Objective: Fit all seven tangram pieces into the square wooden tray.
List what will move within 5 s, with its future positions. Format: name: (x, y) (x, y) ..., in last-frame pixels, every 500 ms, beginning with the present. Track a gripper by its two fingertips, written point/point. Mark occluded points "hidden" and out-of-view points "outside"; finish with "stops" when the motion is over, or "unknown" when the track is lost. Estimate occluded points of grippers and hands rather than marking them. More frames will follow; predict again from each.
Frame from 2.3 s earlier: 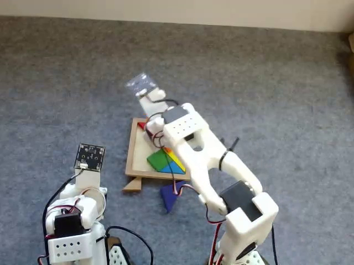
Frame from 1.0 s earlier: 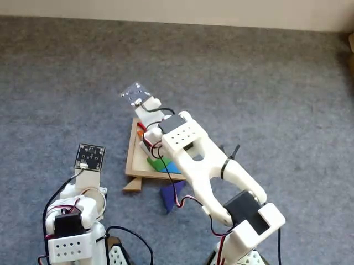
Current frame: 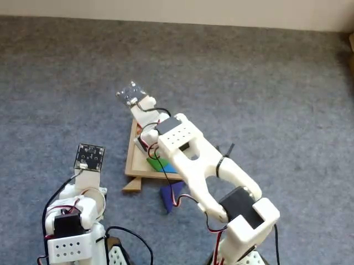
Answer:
right gripper: (143, 145)/(154, 137) (148, 147)/(160, 140) (145, 150)/(156, 142) (147, 148)/(157, 140) (150, 153)/(160, 145) (153, 157)/(164, 151) (157, 160)/(170, 157) (160, 165)/(174, 166) (157, 178)/(174, 179) (156, 188)/(176, 189) (155, 193)/(176, 194)

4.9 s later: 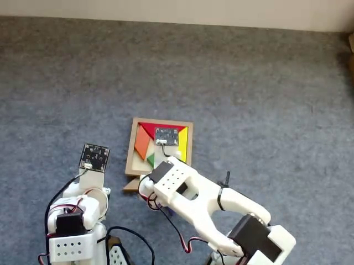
purple triangle piece: (171, 197) (171, 197) (172, 198) (175, 206) hidden hidden hidden hidden (148, 160) (141, 159) (138, 161)
right gripper: (154, 193)/(175, 194) (156, 193)/(177, 194) (159, 193)/(179, 194) (164, 198)/(180, 197) (163, 193)/(176, 187) (156, 183)/(166, 172) (153, 178)/(163, 167) (152, 175)/(162, 164) (148, 165)/(158, 155) (141, 165)/(150, 155) (139, 166)/(149, 156)

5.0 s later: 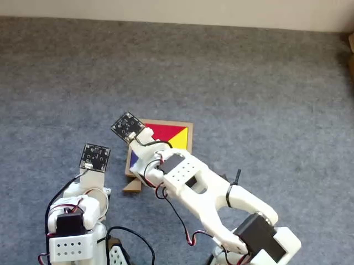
small tan triangle piece: (134, 186) (134, 186) (132, 184) (129, 182) (126, 180) stops
right gripper: (139, 166)/(149, 156) (144, 164)/(154, 154) (145, 153)/(153, 145) (144, 140)/(151, 134) (144, 126)/(149, 123) (149, 131)/(155, 127) (177, 110)/(183, 108) (210, 119)/(216, 118) (217, 137)/(223, 137) (217, 159)/(223, 159) (217, 188)/(223, 188)

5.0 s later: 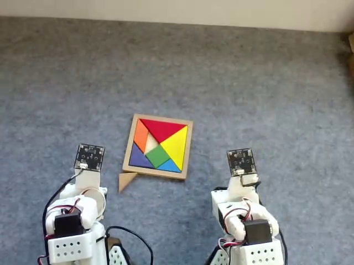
small tan triangle piece: (126, 180) (126, 180) (126, 180) (126, 180) (126, 180) hidden hidden (118, 178) hidden (150, 145) hidden
left gripper: (88, 194)/(94, 195) (88, 194)/(94, 195) (87, 193)/(92, 194) (93, 187)/(99, 192) (105, 180)/(117, 188) (110, 176)/(125, 186) (111, 175)/(124, 183) (112, 173)/(123, 181) (114, 163)/(125, 168) (136, 147)/(147, 153) (149, 142)/(160, 149)

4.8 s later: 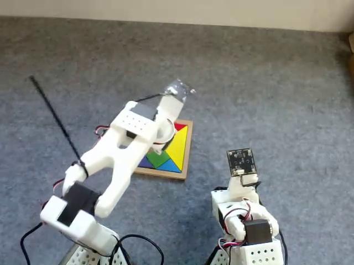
left gripper: (148, 141)/(159, 147) (149, 142)/(159, 149) (145, 140)/(157, 145) (143, 136)/(154, 141) (141, 136)/(151, 141) (133, 141)/(141, 144) (116, 146)/(122, 148) (113, 140)/(120, 142) (114, 130)/(120, 131) (97, 138)/(104, 139) (92, 150)/(98, 151)

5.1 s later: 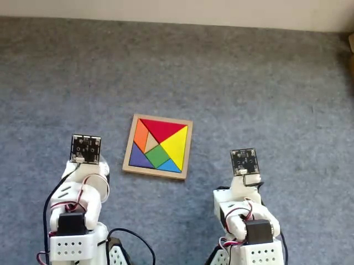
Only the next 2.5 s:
left gripper: (91, 152)/(98, 153) (92, 175)/(98, 176) (92, 193)/(97, 194) stops

